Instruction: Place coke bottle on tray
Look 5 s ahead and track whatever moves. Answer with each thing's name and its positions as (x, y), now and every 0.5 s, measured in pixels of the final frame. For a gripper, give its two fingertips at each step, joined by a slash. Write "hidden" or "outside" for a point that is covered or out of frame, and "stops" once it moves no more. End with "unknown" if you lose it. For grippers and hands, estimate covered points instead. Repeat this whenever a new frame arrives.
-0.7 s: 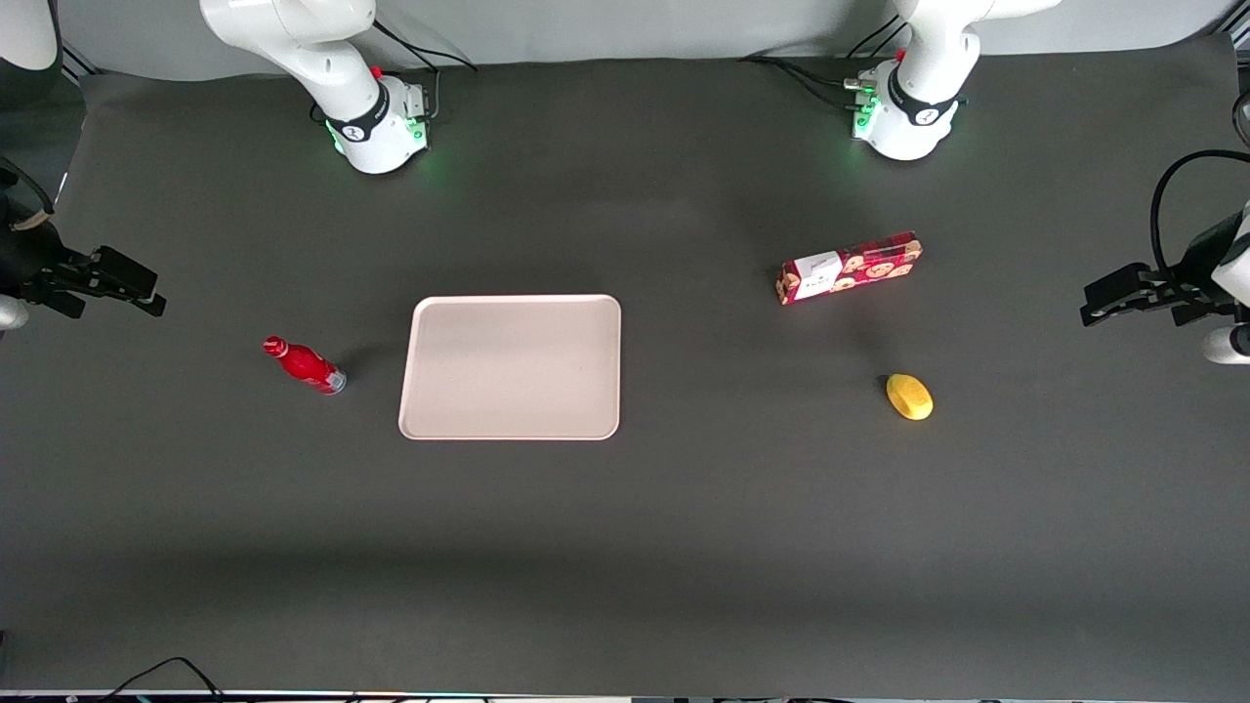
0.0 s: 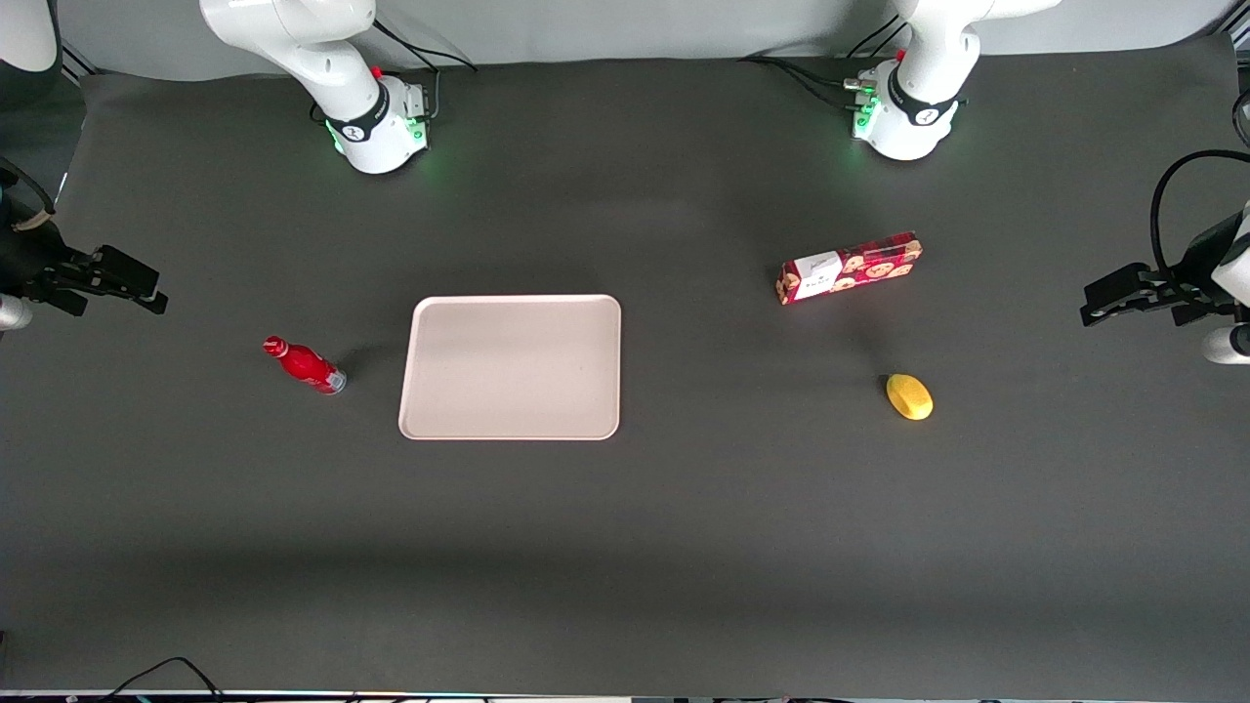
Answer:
red coke bottle: (305, 365) (305, 365) (305, 365) (305, 365) (305, 365) (305, 365) (305, 365) (303, 365) (295, 365) (281, 365) (332, 365)
gripper: (90, 310)/(163, 308) (175, 329)/(238, 329) (246, 340)/(300, 340) (250, 357)/(302, 354) (251, 359)/(303, 356) (253, 359)/(305, 356) (259, 358)/(309, 356) (275, 360)/(302, 359) (257, 355)/(285, 353) (191, 356)/(224, 353) (310, 350)/(343, 349)

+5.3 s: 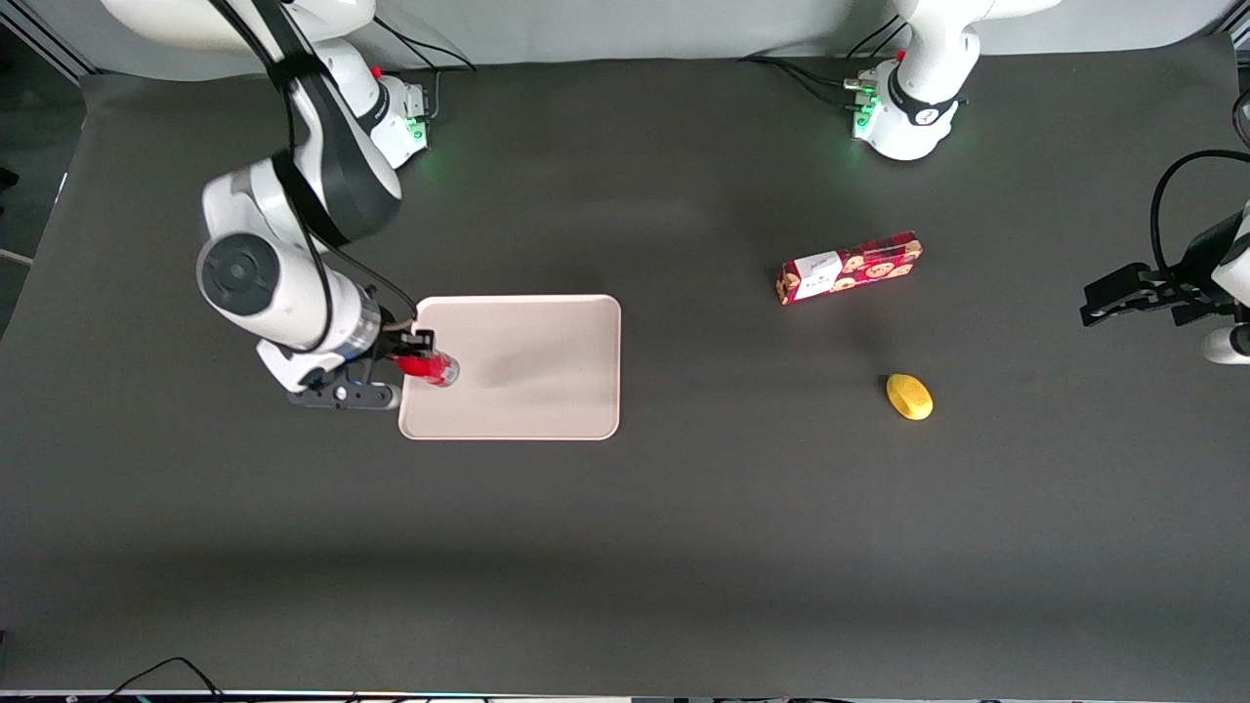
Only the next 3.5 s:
gripper: (396, 355)/(426, 356) (406, 381)/(434, 382) (396, 383)/(444, 384) (371, 393)/(430, 396) (214, 348)/(289, 344) (159, 315)/(231, 315) (119, 317)/(190, 324) unknown

